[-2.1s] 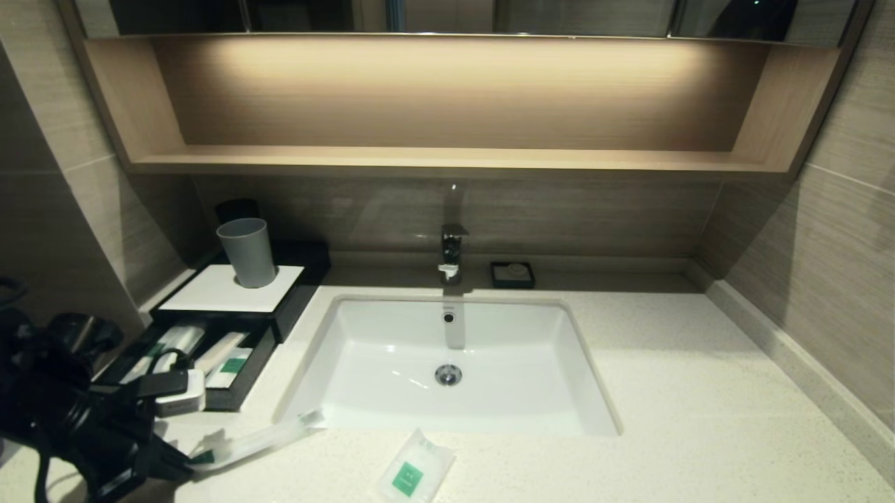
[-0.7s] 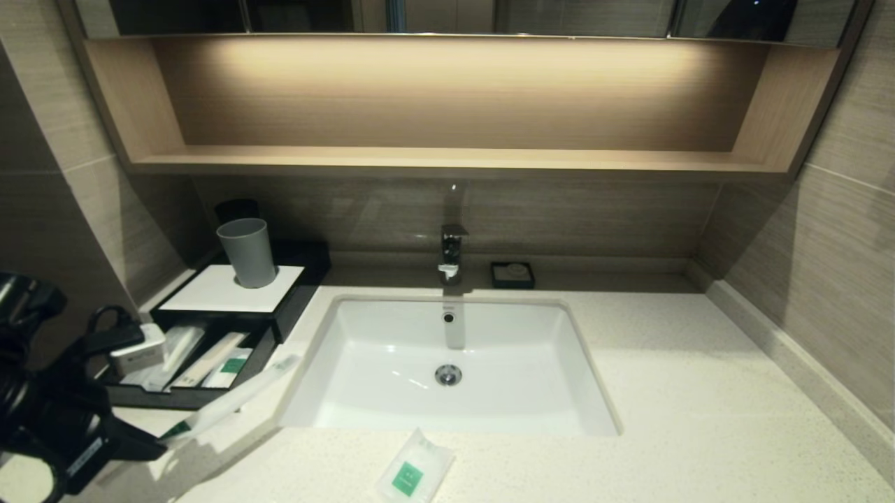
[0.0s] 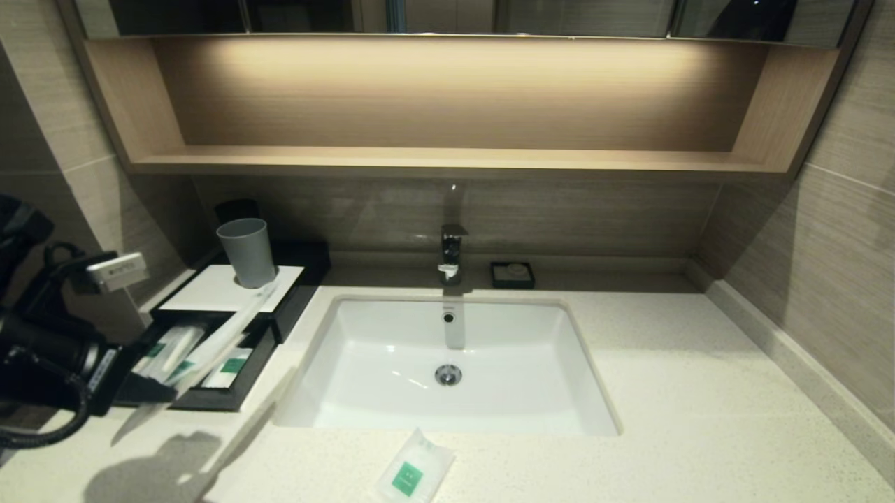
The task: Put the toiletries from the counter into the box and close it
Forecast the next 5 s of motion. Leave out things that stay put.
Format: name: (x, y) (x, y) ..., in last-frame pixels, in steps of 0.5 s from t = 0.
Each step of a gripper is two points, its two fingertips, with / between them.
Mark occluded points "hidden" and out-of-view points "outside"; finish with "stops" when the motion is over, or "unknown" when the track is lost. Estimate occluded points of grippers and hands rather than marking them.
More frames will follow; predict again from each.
long wrapped toothbrush packet: (197, 361) (177, 339) (178, 329) (190, 331) (190, 337) (180, 342) (168, 342) (159, 349) (155, 356) (149, 365) (153, 365)
robot's left gripper: (166, 396)/(168, 397) (146, 374)/(149, 373) (152, 356)/(154, 356) (169, 353)/(171, 353) (168, 363)/(170, 362) (165, 366)/(167, 366) (152, 361)/(155, 361) (136, 369)/(139, 369) (129, 380)/(131, 379) (113, 394)/(116, 394) (116, 396)/(119, 396)

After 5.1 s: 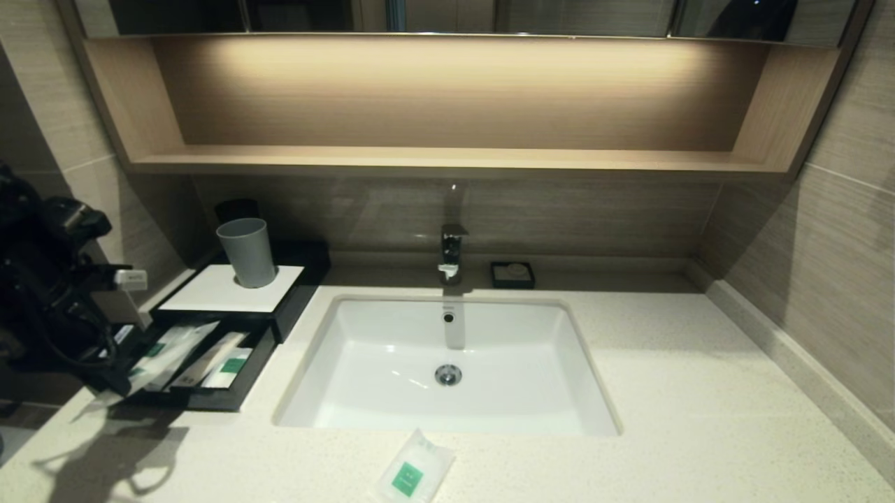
long wrapped toothbrush packet: (154, 365) (160, 362) (166, 362) (168, 363) (170, 363) (176, 364) (182, 364) stops
robot's left gripper: (118, 394)/(120, 394) (128, 388)/(130, 388) (137, 385)/(139, 385) (143, 383)/(145, 383) (152, 380)/(154, 380) (161, 380)/(163, 380) (173, 380)/(175, 380) (183, 369)/(184, 369) (187, 365)/(189, 365) (192, 362)/(193, 362) (191, 360)/(203, 359)

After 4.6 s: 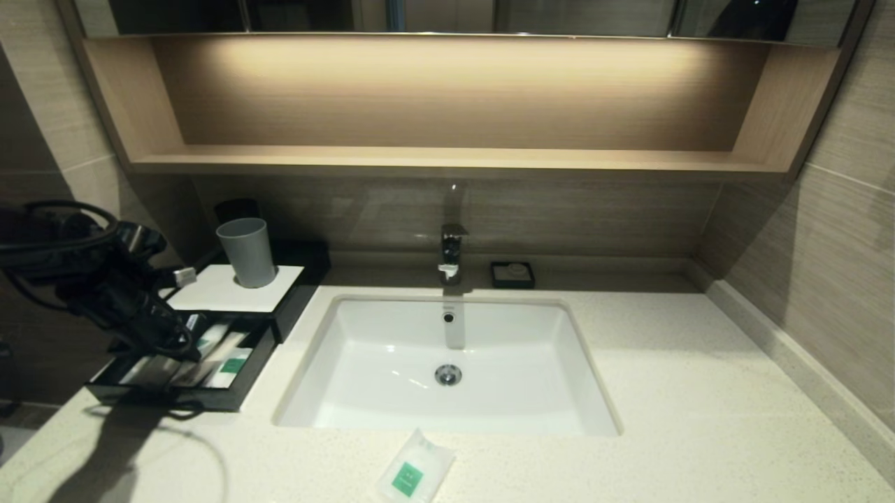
robot's left gripper: (193, 361)/(195, 361) (187, 359)/(207, 358) (170, 353)/(217, 349) (150, 335)/(212, 325) (191, 327)/(201, 325) (233, 354)/(235, 354) (272, 400)/(274, 401) (299, 424)/(301, 425) (318, 447)/(320, 447) (330, 461)/(332, 462) (346, 456)/(348, 457)

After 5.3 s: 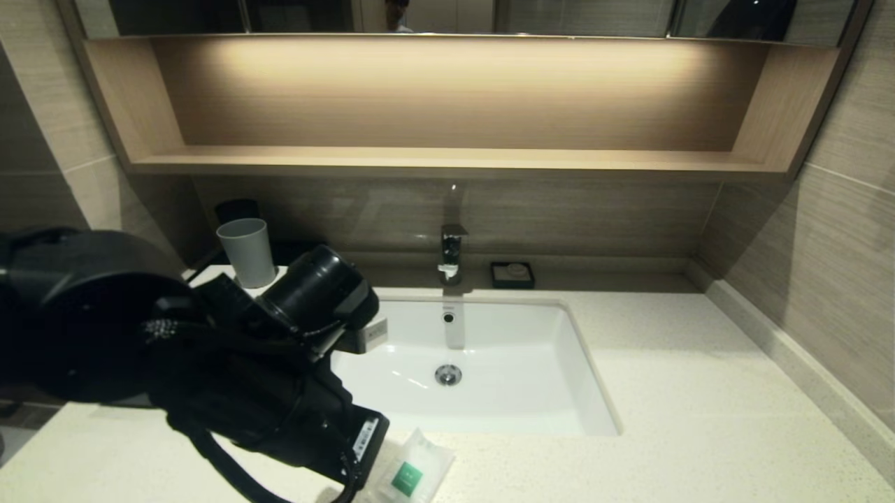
robot's left gripper: (366, 455)/(367, 456) (385, 461)/(387, 462) (390, 466)/(392, 467) (393, 471)/(395, 472) (403, 472)/(405, 473) (409, 470)/(411, 470) (413, 467)/(415, 468) (395, 453)/(435, 469) (386, 449)/(447, 474) (375, 441)/(443, 470) (374, 439)/(446, 470)

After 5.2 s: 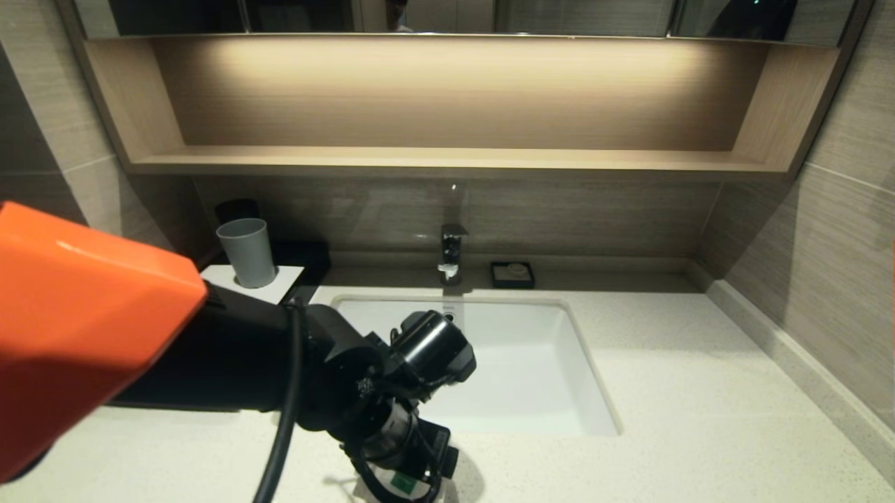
small white packet with green label: (411, 472) (411, 472) (411, 472) (411, 472) (410, 471) (405, 463) (380, 424) (355, 385) (328, 352) (292, 338) (257, 324)
robot's left gripper: (375, 438)/(447, 467) (375, 439)/(447, 469) (378, 442)/(451, 471) (379, 444)/(451, 473) (393, 451)/(436, 468) (412, 460)/(414, 460) (413, 453)/(415, 454) (387, 400)/(389, 400) (340, 342)/(342, 342) (296, 311)/(298, 311) (259, 303)/(261, 302)

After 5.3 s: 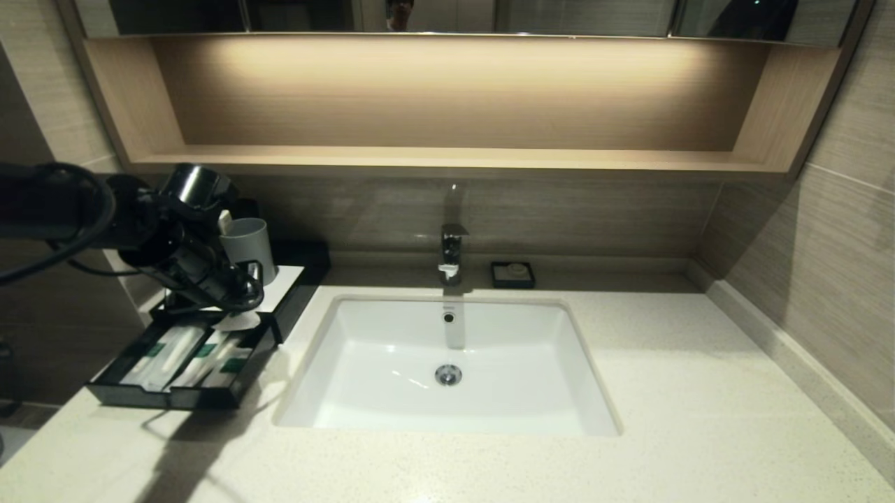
small white packet with green label: (234, 314) (221, 324) (214, 334) (218, 342) (222, 347) (226, 350) (227, 351) stops
robot's left gripper: (240, 305)/(242, 305) (223, 312)/(225, 311) (220, 322)/(222, 322) (221, 333)/(223, 333) (225, 340)/(227, 340) (228, 344)/(230, 344) (230, 345)/(231, 345) (210, 344)/(249, 341) (190, 332)/(250, 326) (171, 320)/(238, 312) (153, 333)/(164, 331)

